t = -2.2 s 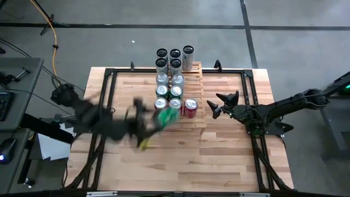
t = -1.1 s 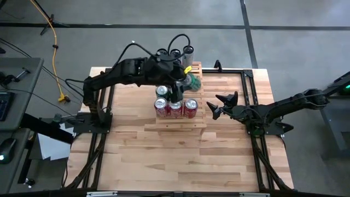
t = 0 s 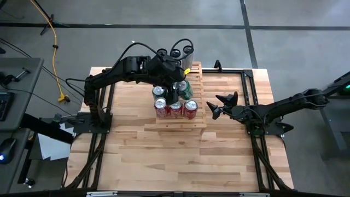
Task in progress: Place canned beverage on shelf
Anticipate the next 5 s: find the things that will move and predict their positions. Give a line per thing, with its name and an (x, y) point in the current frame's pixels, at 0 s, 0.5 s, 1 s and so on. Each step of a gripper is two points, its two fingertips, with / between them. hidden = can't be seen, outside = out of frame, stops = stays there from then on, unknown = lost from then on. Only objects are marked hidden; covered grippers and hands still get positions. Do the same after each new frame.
robot's left gripper: (183, 80)/(184, 92) (189, 83)/(190, 95) (188, 82)/(190, 94) (187, 81)/(190, 94) (189, 82)/(191, 94) (189, 81)/(191, 95) (188, 72)/(192, 88) (166, 64)/(172, 82) (140, 80)/(147, 96) (138, 103)/(139, 118) (138, 103)/(139, 118)
robot's right gripper: (207, 102)/(215, 96) (207, 102)/(215, 96) (207, 102)/(215, 96) (207, 102)/(215, 96) (207, 102)/(215, 96) (207, 102)/(215, 96) (207, 102)/(215, 96) (207, 101)/(216, 95) (207, 102)/(215, 95) (207, 110)/(211, 100) (190, 107)/(190, 106)

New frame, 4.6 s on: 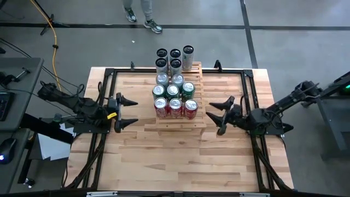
robot's right gripper: (207, 112)/(210, 103) (187, 104)/(187, 104) (186, 103)/(186, 103) (189, 101)/(189, 101) (191, 100)/(191, 100) (216, 97)/(216, 97) (225, 97)/(225, 97) (223, 98)/(223, 98) (223, 98)/(223, 98) (224, 99)/(224, 99) (224, 111)/(224, 111)

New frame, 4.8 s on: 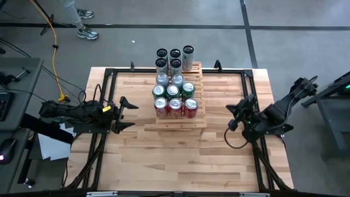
robot's right gripper: (226, 105)/(226, 105) (220, 112)/(220, 112) (216, 109)/(216, 109) (214, 112)/(214, 112) (215, 110)/(215, 110) (221, 104)/(221, 104) stops

